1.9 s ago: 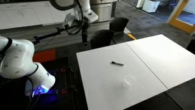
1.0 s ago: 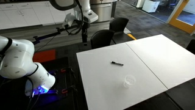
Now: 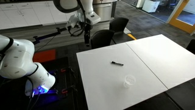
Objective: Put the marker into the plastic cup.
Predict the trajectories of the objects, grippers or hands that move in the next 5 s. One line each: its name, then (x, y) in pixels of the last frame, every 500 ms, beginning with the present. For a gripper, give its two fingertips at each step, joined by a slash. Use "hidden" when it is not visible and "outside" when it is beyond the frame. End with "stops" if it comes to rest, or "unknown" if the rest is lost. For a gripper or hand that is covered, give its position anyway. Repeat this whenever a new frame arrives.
gripper: (89, 46)/(89, 39) (98, 50)/(100, 43) (107, 54)/(108, 47) (109, 55)/(109, 48) (110, 59)/(112, 51) (111, 61)/(112, 54) (116, 62)/(117, 56) (118, 63)/(120, 57) (117, 64)/(119, 59) (117, 65)/(119, 60) (118, 66)/(119, 62)

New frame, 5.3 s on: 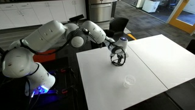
black marker: (117, 63) (118, 62) (121, 58) (125, 58) (128, 60) (130, 62) (131, 67) (133, 70) (135, 73) (137, 74) (137, 74)
gripper: (119, 65)/(120, 63) (119, 63)/(119, 62) (123, 59)/(123, 58) (126, 59)/(127, 58) (129, 61)/(130, 60) (132, 63)/(133, 62) (132, 68)/(134, 67) (131, 71)/(133, 70) (134, 74)/(136, 73) (138, 76)/(140, 75) (138, 75)/(139, 74)

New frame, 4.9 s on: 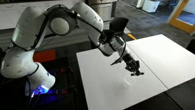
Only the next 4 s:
black marker: (137, 74) (136, 75) (135, 77) (133, 80) (133, 81) (130, 82) stops
gripper: (138, 75)/(140, 74) (137, 76)/(138, 75) (136, 78)/(137, 77) (134, 82)/(135, 81) (134, 81)/(135, 80) (132, 81)/(137, 77) (132, 75)/(140, 70) (126, 65)/(133, 59) (118, 57)/(123, 51)

